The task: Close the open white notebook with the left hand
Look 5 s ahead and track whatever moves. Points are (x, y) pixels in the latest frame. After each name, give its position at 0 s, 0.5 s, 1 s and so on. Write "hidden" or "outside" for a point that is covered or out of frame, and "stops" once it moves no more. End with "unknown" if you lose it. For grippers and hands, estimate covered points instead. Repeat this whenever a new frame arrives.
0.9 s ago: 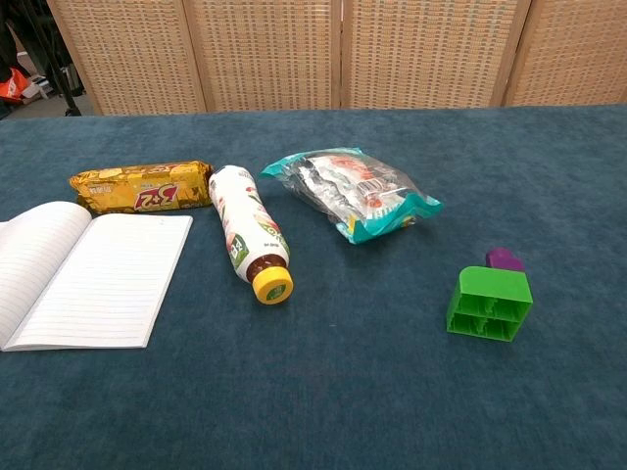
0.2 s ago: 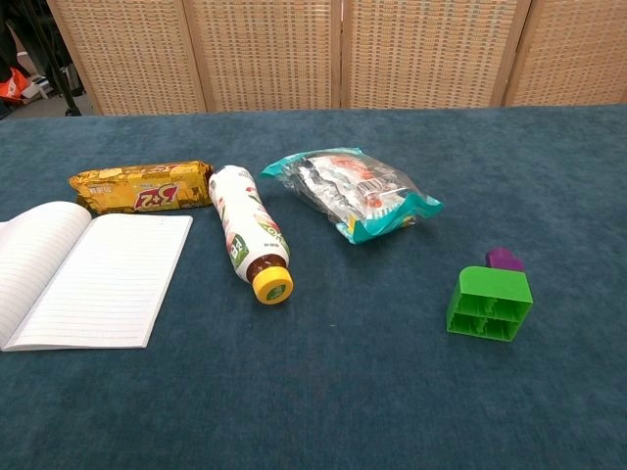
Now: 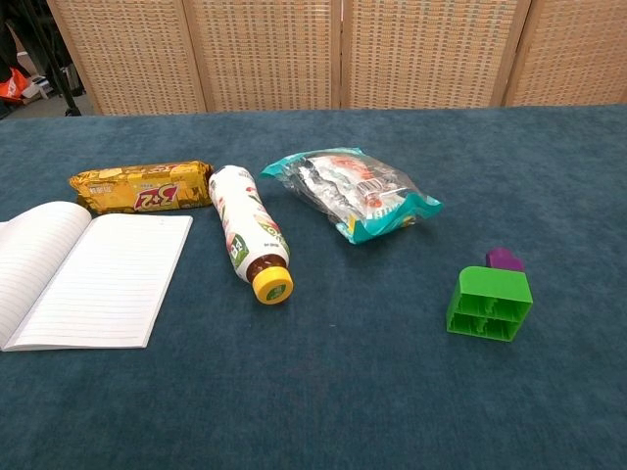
white notebook with yellow cover: (78, 278) (78, 278) (78, 278) (78, 278) (78, 278) (78, 278) (78, 278) (78, 278) (79, 274) (83, 258) (87, 242)

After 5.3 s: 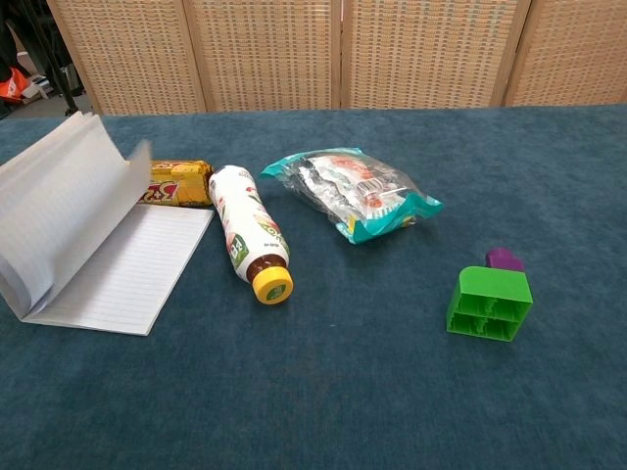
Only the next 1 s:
white notebook with yellow cover: (90, 233) (115, 257) (124, 264)

